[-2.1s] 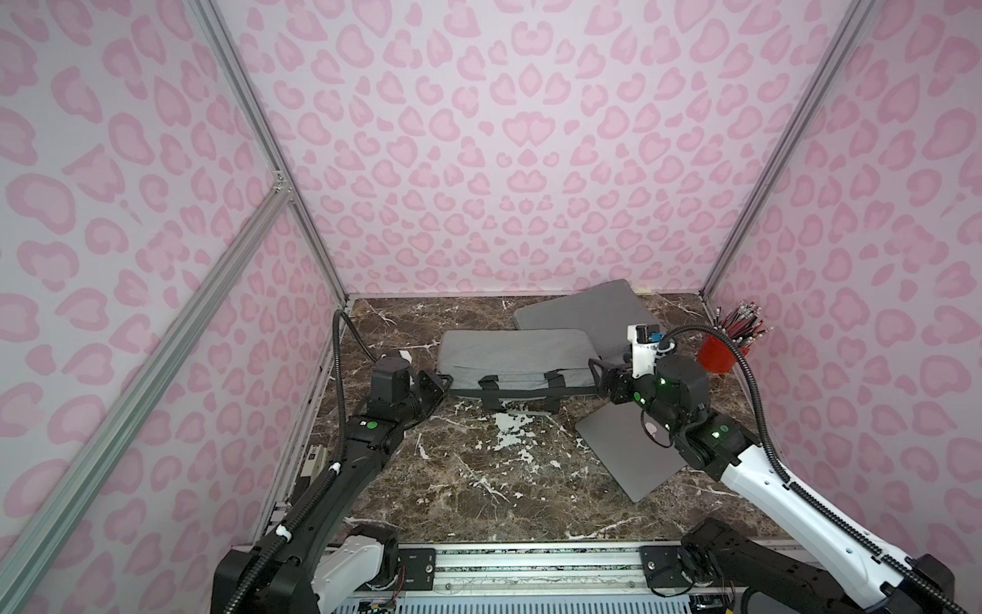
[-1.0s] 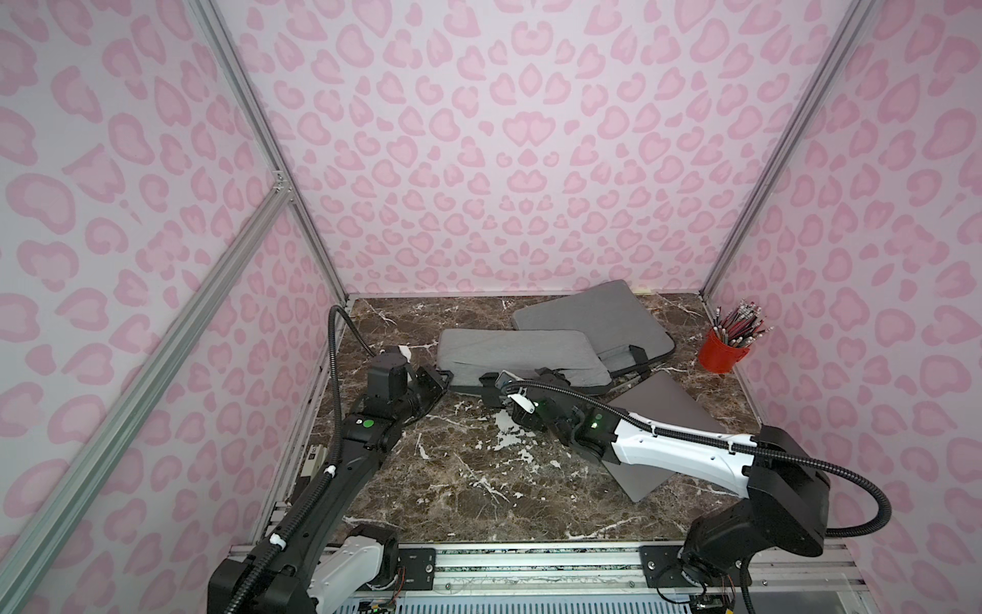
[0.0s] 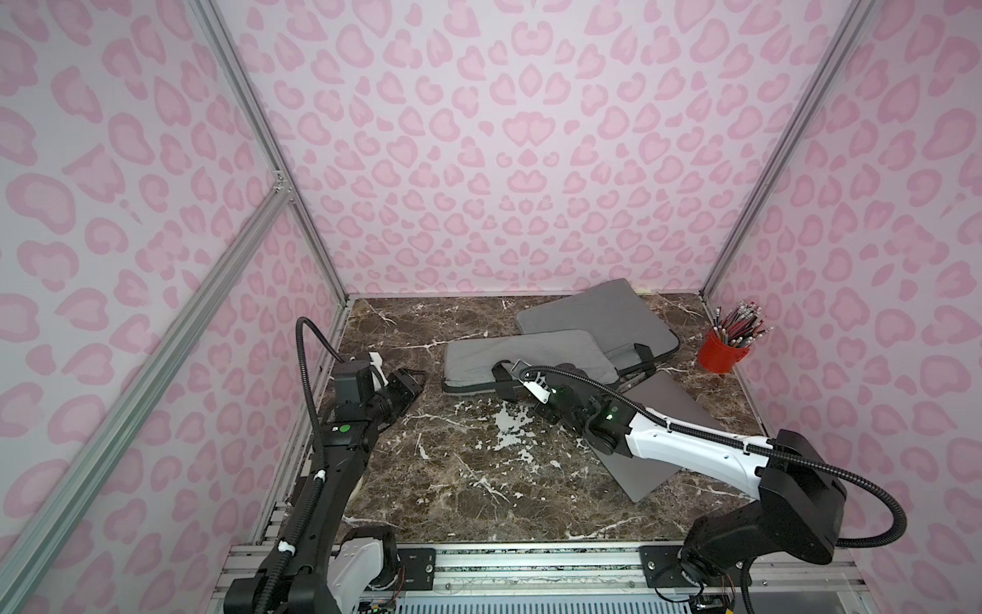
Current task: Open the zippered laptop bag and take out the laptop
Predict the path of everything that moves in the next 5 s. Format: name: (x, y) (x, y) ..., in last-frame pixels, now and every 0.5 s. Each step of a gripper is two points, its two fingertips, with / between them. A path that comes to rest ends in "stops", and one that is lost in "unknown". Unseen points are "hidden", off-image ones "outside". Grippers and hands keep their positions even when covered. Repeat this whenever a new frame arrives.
grey zippered laptop bag: (528, 361) (529, 360) (546, 342) (548, 339) (548, 339) (548, 339) (548, 338) (548, 338) (548, 338) (545, 339) (538, 341)
robot's left gripper: (418, 387)/(427, 374) (425, 391)/(437, 381) (443, 352)/(453, 340) (479, 321)/(481, 310) (477, 304)/(476, 296) (484, 312)/(485, 303) (485, 307)/(485, 302) (486, 307)/(485, 304) (485, 307)/(485, 305) (482, 307)/(482, 307) (471, 311)/(472, 310)
robot's right gripper: (536, 381)/(538, 378) (548, 368)/(550, 365) (575, 341)/(579, 339) (581, 339)/(585, 337) (581, 339)/(584, 337) (581, 338)/(584, 336) (581, 338)/(584, 336) (580, 337)/(583, 335) (579, 337)/(583, 336) (579, 338)/(582, 336) (563, 337)/(566, 335)

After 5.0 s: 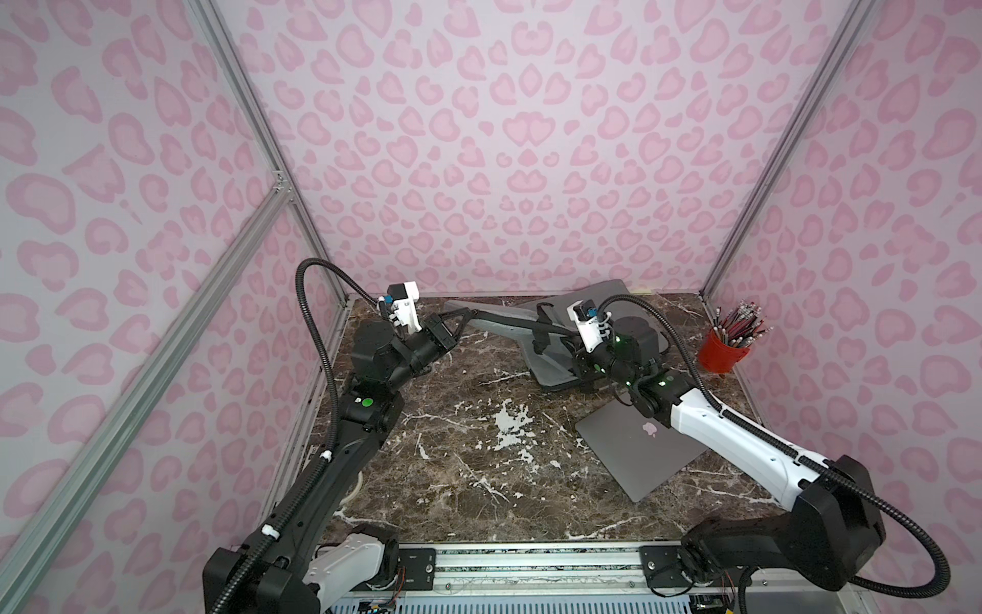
grey zippered laptop bag: (537, 341) (530, 345) (525, 349) (525, 352) stops
robot's left gripper: (471, 312)/(471, 312) (476, 322)/(477, 322) (499, 342)/(500, 342) (520, 347)/(521, 347) (523, 344)/(532, 341) (464, 342)/(480, 338) (424, 364)/(453, 346) (446, 362)/(462, 340) (452, 358)/(461, 343) (459, 365)/(471, 345) (469, 359)/(469, 358)
robot's right gripper: (562, 337)/(565, 335) (550, 338)/(553, 336) (540, 344)/(543, 341) (534, 349)/(537, 347) (533, 350)/(536, 348) (537, 349)/(540, 346) (537, 350)/(540, 348) (536, 355)/(539, 352) stops

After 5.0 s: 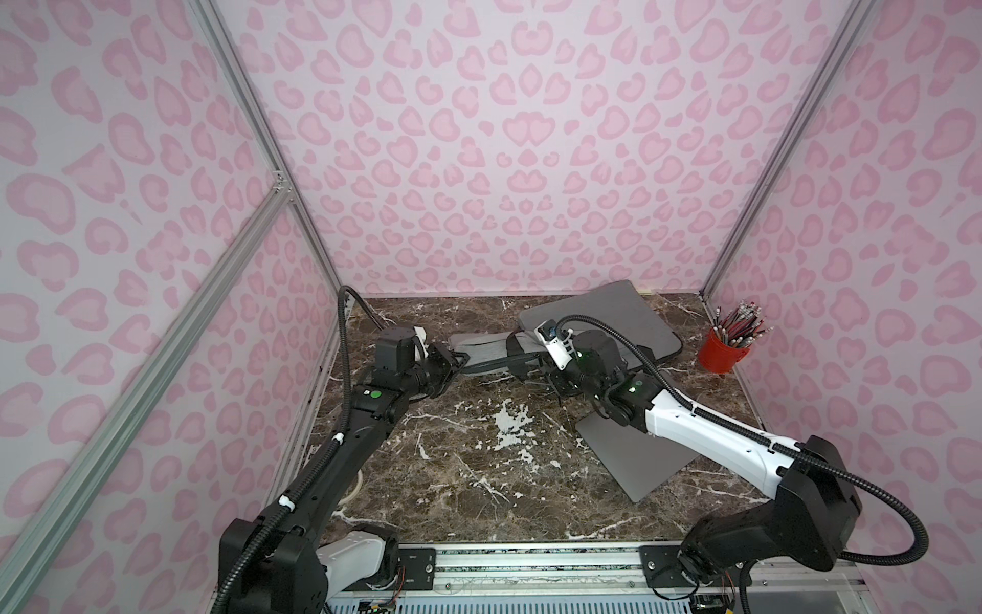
robot's right gripper: (542, 357)/(545, 354) (548, 362)/(557, 356) (566, 366)/(582, 360) (547, 370)/(555, 370) (535, 369)/(544, 368) (531, 365)/(538, 363) (529, 367)/(537, 365) (532, 365)/(536, 364) (531, 368)/(535, 367) (529, 370)/(533, 370) (547, 368)/(547, 367)

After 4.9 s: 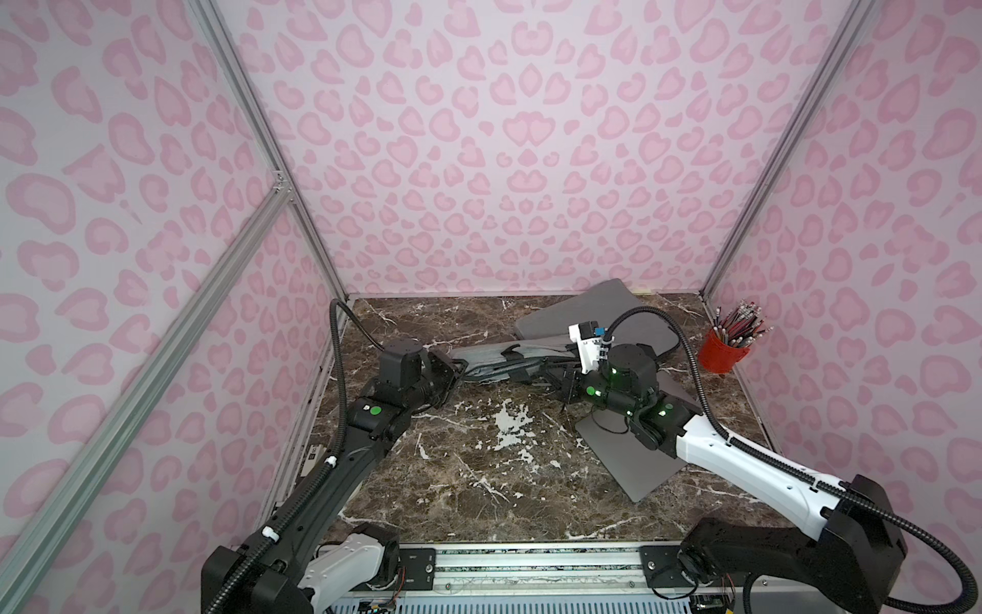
grey zippered laptop bag: (528, 362) (530, 364) (525, 360) (518, 356) (509, 353) (499, 364) (492, 375) stops
grey laptop bag with handles: (597, 325) (583, 325) (574, 324) (566, 322) (557, 321) stops
robot's left gripper: (464, 364)/(465, 362) (447, 361)/(448, 359) (442, 364)/(443, 362) (442, 365)/(442, 363) (435, 368)/(436, 366) (425, 405)/(426, 403) (418, 424)/(424, 417) (433, 396)/(451, 389) (519, 403)/(537, 422) (528, 395)/(542, 415) (535, 394)/(536, 395)
robot's right gripper: (541, 368)/(542, 368) (593, 362)/(594, 362) (622, 360)/(623, 360) (617, 351)/(618, 351) (603, 350)/(604, 350) (592, 382)/(593, 382) (585, 394)/(586, 393) stops

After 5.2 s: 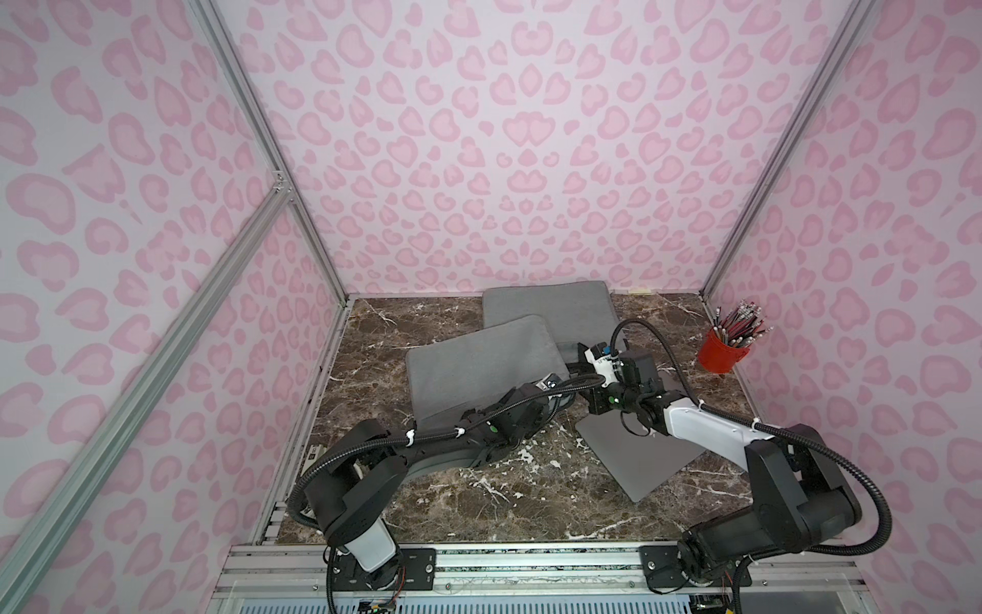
robot's left gripper: (532, 397)/(533, 399) (539, 389)/(542, 391) (505, 399)/(525, 420) (500, 413)/(520, 436) (497, 409)/(511, 423) (504, 393)/(506, 394) stops
robot's right gripper: (580, 390)/(581, 390) (577, 371)/(578, 370) (584, 367)/(585, 367) (584, 365)/(585, 365) (584, 365)/(585, 365) (587, 361)/(597, 361) (584, 383)/(597, 388) (544, 404)/(553, 410) (524, 402)/(531, 408) (506, 398)/(511, 404) (501, 392)/(501, 392)

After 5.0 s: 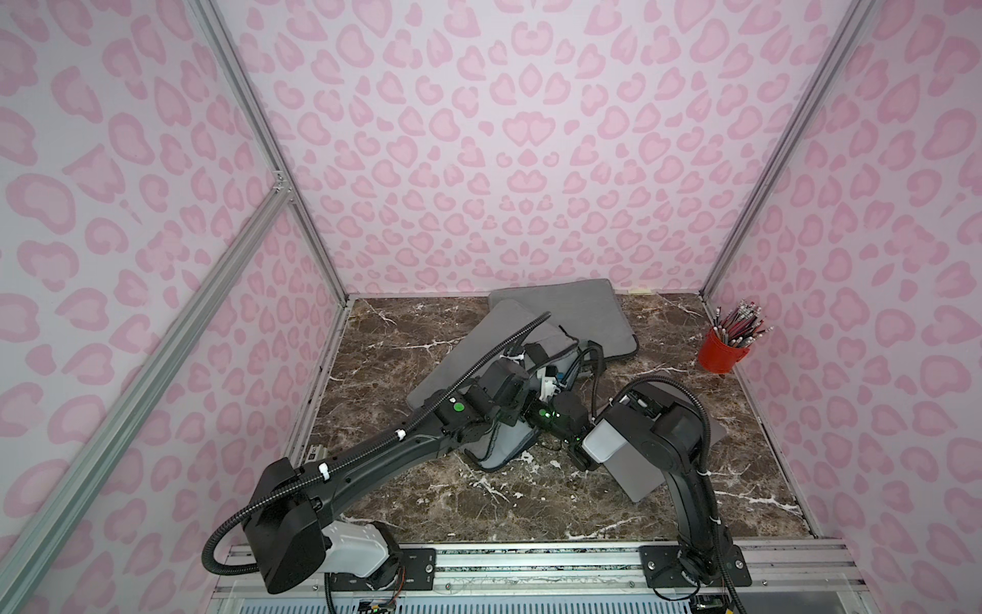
grey zippered laptop bag: (494, 379) (478, 379) (449, 378) (421, 375) (408, 369) stops
silver laptop: hidden hidden (495, 393) (517, 399) (526, 412) (521, 428) (514, 445) (507, 454) stops
robot's left gripper: (507, 388)/(509, 389) (491, 384)/(493, 384) (466, 377)/(469, 377) (447, 366)/(449, 366) (438, 360)/(440, 360) (433, 362)/(454, 363) (427, 356)/(464, 354) (423, 355)/(463, 352) (419, 355)/(460, 351) stops
robot's right gripper: (501, 392)/(501, 392) (506, 396)/(507, 398) (519, 401)/(520, 402) (543, 403)/(544, 404) (556, 413)/(558, 414) (548, 425)/(550, 426) (541, 447)/(543, 448) (539, 450)/(541, 451) (538, 438)/(541, 440) (542, 439)/(547, 442) (547, 425)/(560, 429)

